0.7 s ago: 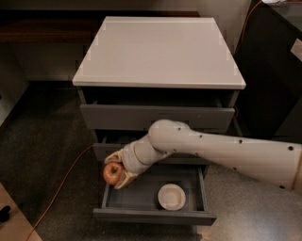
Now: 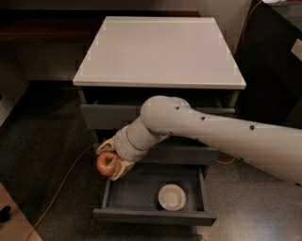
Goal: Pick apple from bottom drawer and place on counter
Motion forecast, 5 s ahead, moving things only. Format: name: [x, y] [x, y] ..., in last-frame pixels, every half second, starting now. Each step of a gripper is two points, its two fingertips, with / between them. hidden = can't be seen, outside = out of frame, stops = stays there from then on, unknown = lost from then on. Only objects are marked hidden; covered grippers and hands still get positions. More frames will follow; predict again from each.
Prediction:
red apple: [109, 164] [108, 138] [108, 130] [109, 125] [115, 106] [123, 87] [131, 71] [139, 62] [144, 61] [146, 63] [149, 66]
robot gripper: [98, 153]/[113, 179] [96, 127]/[113, 154] [95, 119]/[113, 146] [97, 114]/[114, 141] [104, 96]/[119, 122] [113, 77]/[126, 102] [122, 60]/[134, 85] [132, 51]/[141, 76] [137, 51]/[145, 74] [140, 54]/[147, 76] [143, 58]/[149, 78]

